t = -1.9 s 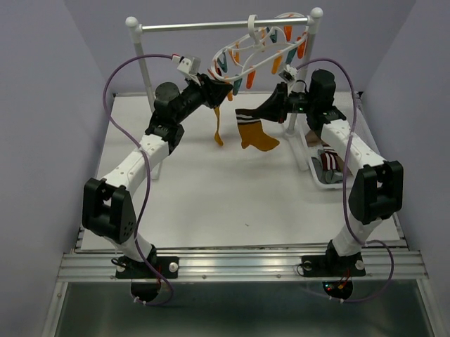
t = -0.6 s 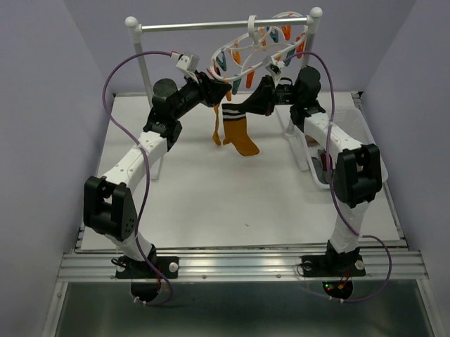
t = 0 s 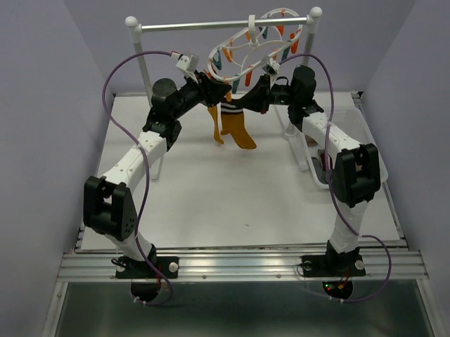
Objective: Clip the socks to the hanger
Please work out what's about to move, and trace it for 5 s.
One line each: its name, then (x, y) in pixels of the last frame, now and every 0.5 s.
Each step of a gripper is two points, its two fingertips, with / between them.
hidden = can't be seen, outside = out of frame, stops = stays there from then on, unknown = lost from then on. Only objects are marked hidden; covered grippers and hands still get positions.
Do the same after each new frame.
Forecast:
mustard sock with striped cuff: (236, 124) (236, 128) (233, 126) (233, 124) (233, 122) (233, 123) (228, 122) (223, 121) stops
robot's left gripper: (227, 84)/(231, 86) (226, 85)/(231, 87) (227, 85)/(232, 87) (227, 86)/(231, 88) (227, 86)/(231, 88) (224, 89)/(236, 96) (220, 89)/(235, 96) (204, 99)/(222, 107) (177, 115)/(198, 119) (185, 130)/(204, 134) (224, 132)/(243, 140)
robot's right gripper: (235, 103)/(235, 103) (234, 105)/(234, 105) (234, 103)/(234, 103) (233, 101)/(233, 101) (233, 98)/(233, 98) (233, 97)/(233, 97) (233, 102)/(233, 91) (242, 109)/(252, 94) (265, 100)/(286, 97) (289, 105)/(313, 108) (291, 110)/(316, 114)

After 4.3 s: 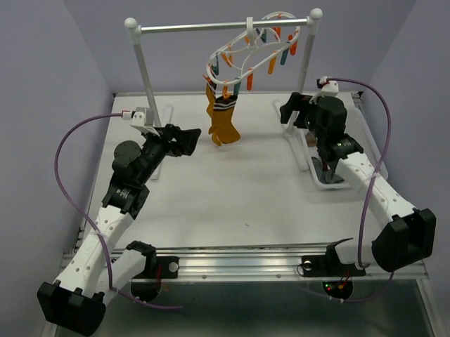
mustard sock with striped cuff: (224, 121) (223, 121) (222, 121) (221, 120) (219, 120) (218, 120) (217, 120) (216, 120) (215, 120) stops
robot's left gripper: (179, 127)/(200, 129) (210, 136)/(229, 143) (239, 118)/(258, 126) (225, 94)/(246, 98) (201, 71)/(223, 71) (198, 59)/(220, 57) (189, 48)/(211, 45) (166, 67)/(191, 66) (144, 84)/(171, 80) (143, 86)/(170, 82) (146, 88)/(172, 84)
robot's right gripper: (282, 107)/(306, 109) (291, 108)/(316, 113) (291, 110)/(316, 114) (288, 112)/(312, 114) (280, 117)/(304, 115) (272, 121)/(293, 114) (276, 112)/(298, 105) (274, 85)/(297, 83) (257, 66)/(281, 72) (234, 59)/(259, 62) (211, 68)/(237, 69)

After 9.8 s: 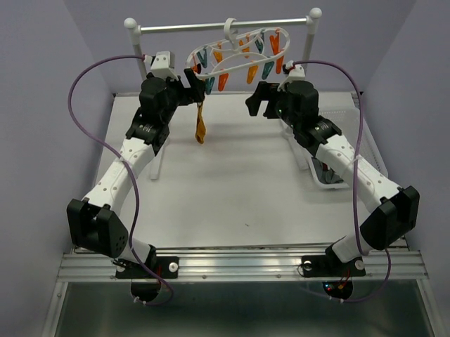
mustard sock with striped cuff: (200, 119) (201, 117) (201, 116) (201, 114) (201, 113) (202, 111) (202, 110) (202, 109) (203, 107) stops
mustard sock with striped cuff: (200, 115) (200, 113) (199, 111) (199, 109) (199, 107) (198, 105) (198, 103) (197, 100) (197, 98) (196, 96) (196, 94)
robot's left gripper: (179, 84)/(203, 82) (175, 81)/(200, 78) (172, 80)/(197, 77) (166, 70)/(191, 65) (165, 68)/(190, 63) (165, 67)/(189, 61) (158, 63)/(184, 58) (158, 62)/(184, 58) (186, 81)/(210, 88) (192, 83)/(218, 89) (173, 79)/(199, 75)
robot's right gripper: (248, 99)/(271, 99) (250, 99)/(272, 99) (255, 94)/(279, 92) (270, 86)/(297, 85) (267, 89)/(293, 86) (265, 91)/(291, 88) (259, 107)/(282, 97) (287, 61)/(317, 60) (278, 46)/(306, 50) (268, 52)/(293, 56) (265, 63)/(289, 66)

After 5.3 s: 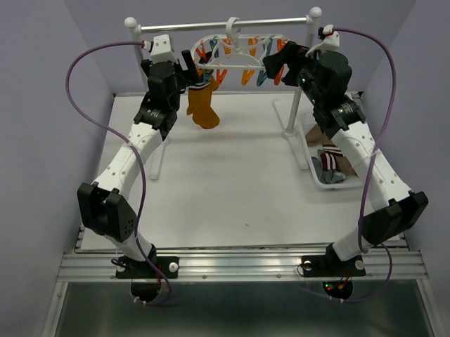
mustard sock with striped cuff: (195, 93) (196, 94) (197, 95) (197, 96) (198, 97) (198, 98) (199, 99) (199, 100) (200, 102) stops
robot's left gripper: (166, 70)/(192, 64) (166, 65)/(191, 59) (167, 70)/(193, 69) (190, 92)/(214, 107) (195, 88)/(221, 97) (205, 85)/(232, 90) (207, 83)/(231, 84) (207, 79)/(228, 78) (207, 73)/(227, 71) (216, 74)/(224, 74) (220, 73)/(227, 73)
robot's right gripper: (265, 57)/(288, 62) (259, 57)/(270, 60) (256, 58)/(264, 60) (256, 59)/(264, 61) (256, 58)/(264, 61) (256, 58)/(264, 62) (256, 60)/(263, 63) (256, 61)/(263, 64) (257, 60)/(265, 63) (257, 63)/(265, 65) (257, 65)/(264, 68)

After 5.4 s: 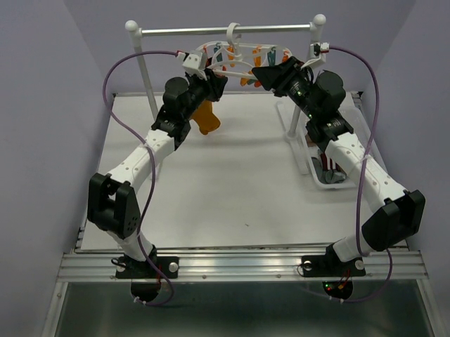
mustard sock with striped cuff: (205, 108) (207, 109) (210, 110) (212, 111) (214, 111) (212, 109) (210, 112) stops
brown sock with striped cuff: (323, 140) (323, 140) (323, 140) (323, 140) (323, 140) (323, 140) (323, 139) (323, 137) (322, 135) (327, 132) (322, 130)
robot's left gripper: (220, 76)/(225, 77) (216, 83)/(220, 85) (209, 87)/(212, 90) (198, 85)/(212, 96) (190, 81)/(208, 91) (167, 87)/(190, 91) (160, 94)/(184, 95) (155, 102)/(179, 101) (153, 104)/(177, 102) (165, 106)/(189, 110) (221, 124)/(233, 151)
robot's right gripper: (256, 67)/(263, 70) (257, 66)/(265, 68) (263, 65)/(270, 68) (265, 69)/(278, 72) (264, 85)/(285, 83) (287, 126)/(311, 130) (334, 133)/(355, 146) (338, 141)/(353, 150) (336, 144)/(341, 147) (338, 131)/(338, 131) (334, 114)/(334, 114)

